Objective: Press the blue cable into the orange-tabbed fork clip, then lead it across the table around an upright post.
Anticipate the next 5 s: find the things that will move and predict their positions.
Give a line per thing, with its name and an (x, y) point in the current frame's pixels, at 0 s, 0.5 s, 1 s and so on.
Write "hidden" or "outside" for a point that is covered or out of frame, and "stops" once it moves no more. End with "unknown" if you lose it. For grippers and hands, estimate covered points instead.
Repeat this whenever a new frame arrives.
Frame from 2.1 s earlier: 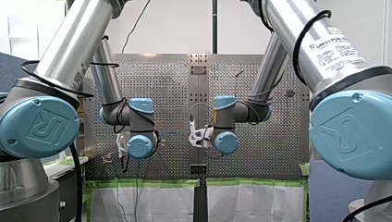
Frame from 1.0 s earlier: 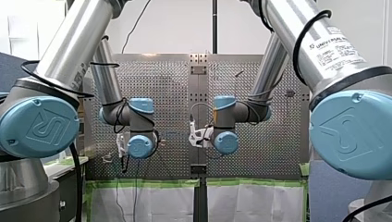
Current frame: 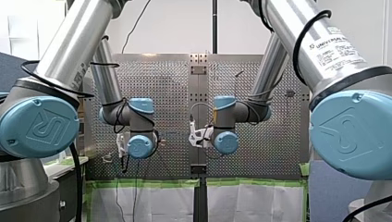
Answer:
robot's right gripper: (210, 131) (210, 131) (210, 131) (210, 131) (210, 131) (210, 131) (210, 131) (210, 131) (212, 148) (213, 155) (213, 155)

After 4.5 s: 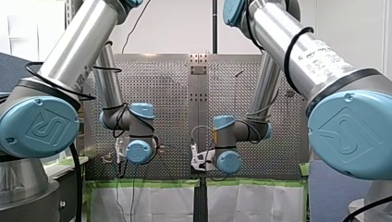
blue cable: (135, 185) (133, 182) (131, 179) (130, 173) (132, 167) (132, 170) (128, 175) stops
robot's left gripper: (153, 142) (153, 142) (151, 143) (146, 136) (146, 123) (144, 132) (138, 140) (130, 146) (128, 150) (130, 150) (132, 155)
robot's right gripper: (213, 155) (213, 155) (221, 151) (219, 134) (214, 123) (209, 131) (207, 143) (207, 153) (210, 151) (213, 159) (214, 158)

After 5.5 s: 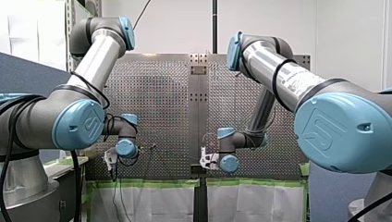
blue cable: (129, 176) (131, 175) (132, 174) (132, 173) (133, 173) (136, 176) (139, 175) stops
robot's left gripper: (134, 152) (136, 151) (137, 145) (138, 144) (139, 148) (140, 158) (143, 151) (147, 144) (145, 150) stops
robot's right gripper: (217, 158) (221, 158) (223, 153) stops

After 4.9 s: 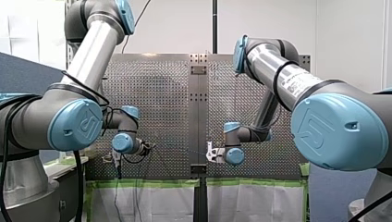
robot's left gripper: (147, 149) (147, 150) (150, 151) (153, 148) (157, 143) (159, 146) stops

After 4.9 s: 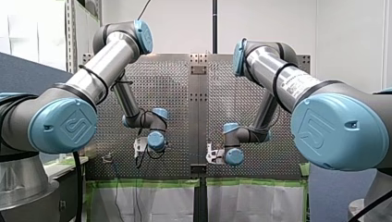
blue cable: (142, 175) (142, 175) (144, 172) (146, 168) (149, 163) (149, 160) (149, 157) (150, 155) (151, 152) (152, 149) (152, 145)
robot's left gripper: (161, 147) (161, 147) (162, 147) (170, 130) (174, 114) (177, 105) (177, 91) (178, 89) (178, 79) (181, 70) (187, 61)
robot's right gripper: (223, 156) (222, 156) (225, 156) (225, 138) (225, 126) (225, 109) (224, 96) (223, 80) (224, 68) (228, 57) (238, 52)

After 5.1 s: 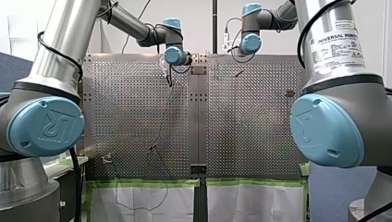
blue cable: (153, 145) (155, 140) (157, 139) (158, 139) (159, 141) (159, 143) (160, 144) (162, 141) (165, 135) (170, 131) (174, 127)
robot's left gripper: (188, 59) (196, 57) (205, 61) (209, 62) (216, 70) (218, 81) (218, 87) (218, 88) stops
robot's right gripper: (241, 50) (260, 43) (265, 45) (268, 53) (272, 59) (273, 66) (271, 81) (268, 95) (266, 120) (269, 133) (273, 144)

